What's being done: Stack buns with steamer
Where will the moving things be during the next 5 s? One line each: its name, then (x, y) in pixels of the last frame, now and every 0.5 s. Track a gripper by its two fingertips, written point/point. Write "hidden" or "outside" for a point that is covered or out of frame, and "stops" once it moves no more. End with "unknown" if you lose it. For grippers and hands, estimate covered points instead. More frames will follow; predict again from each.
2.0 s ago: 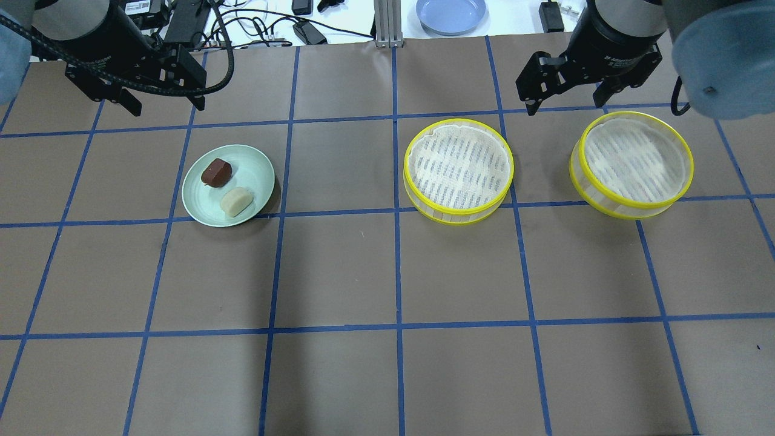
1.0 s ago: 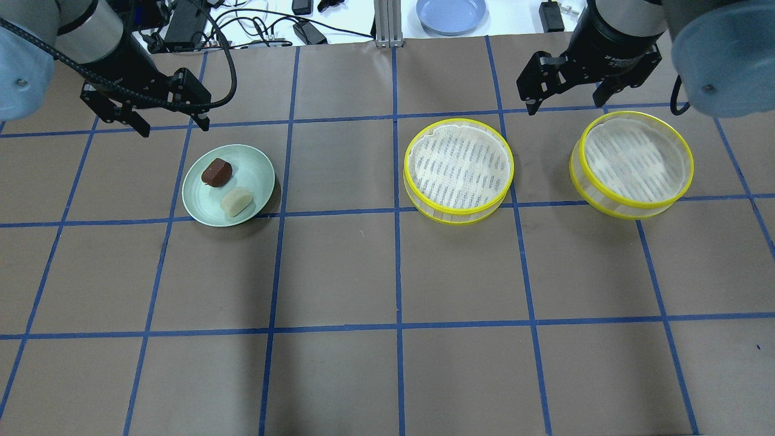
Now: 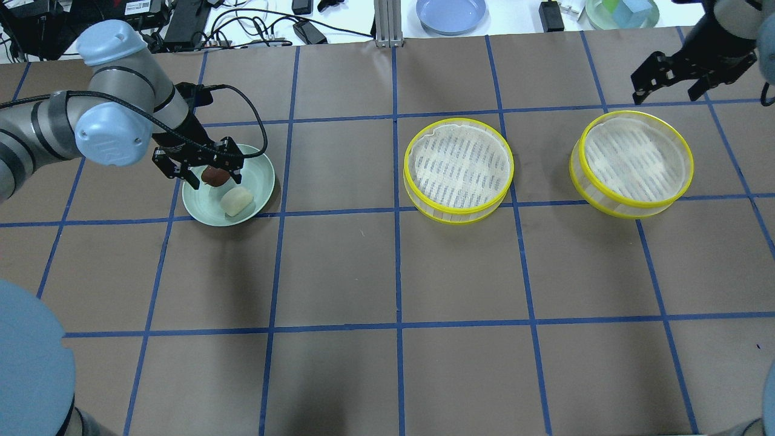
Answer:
white bun: (236, 201) (234, 201) (233, 193) (237, 158) (300, 120) (388, 123) (422, 156) (451, 174) stops
yellow-rimmed steamer basket: (632, 165) (632, 165) (632, 165) (632, 165) (630, 165) (636, 159) (642, 149) (642, 138) (594, 122) (531, 116) (478, 122)
robot's left gripper: (200, 187)/(239, 181) (214, 203)/(249, 197) (228, 204)/(241, 202) (230, 164)/(236, 163) (299, 123)/(303, 121) (389, 127)/(393, 124) (425, 153)/(431, 148) (418, 159)/(445, 134) (364, 129)/(401, 103) (262, 117)/(303, 103) (209, 125)/(252, 122)
robot's right gripper: (637, 101)/(689, 98) (669, 126)/(715, 121) (665, 140)/(709, 135) (665, 147)/(698, 144) (671, 154)/(684, 152) (687, 150)/(691, 149) (698, 136)/(702, 136) (704, 129)/(708, 128) (658, 113)/(663, 112) (576, 107)/(580, 107) (531, 121)/(535, 122)

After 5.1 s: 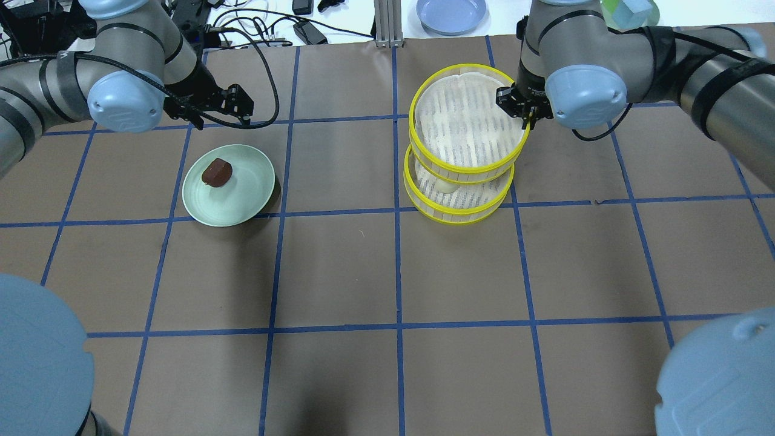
brown bun: (217, 172) (217, 172) (217, 172) (217, 172) (216, 171) (215, 164) (221, 148) (240, 128) (271, 115) (329, 111) (386, 107)
yellow-rimmed steamer basket: (469, 124) (466, 134) (464, 145) (462, 152) (456, 153) stops
robot's left gripper: (204, 127)/(247, 125) (185, 149)/(221, 156) (192, 165)/(226, 172) (198, 171)/(230, 177) (207, 174)/(226, 178) (211, 169)/(218, 170) (220, 152)/(225, 153) (243, 127)/(247, 127) (254, 115)/(259, 114) (297, 90)/(301, 87) (381, 90)/(384, 86)
robot's right gripper: (526, 125)/(530, 125) (521, 143)/(524, 144) (519, 151)/(523, 151) (518, 154)/(522, 154) (514, 157)/(518, 157) (504, 158)/(512, 158) (501, 156)/(516, 157) (490, 146)/(526, 150) (490, 127)/(542, 129) (504, 120)/(566, 110) (520, 109)/(584, 92)

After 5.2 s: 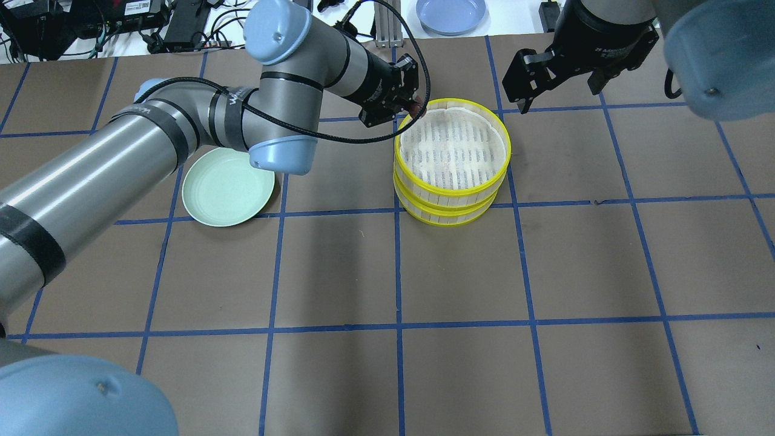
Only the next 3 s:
brown bun: (413, 105) (419, 130) (428, 146) (443, 139) (457, 132) stops
robot's left gripper: (413, 108)/(416, 104) (413, 143)/(438, 114) (412, 146)/(443, 108) (387, 134)/(424, 102) (276, 110)/(324, 98) (204, 105)/(259, 100) (183, 107)/(242, 101)

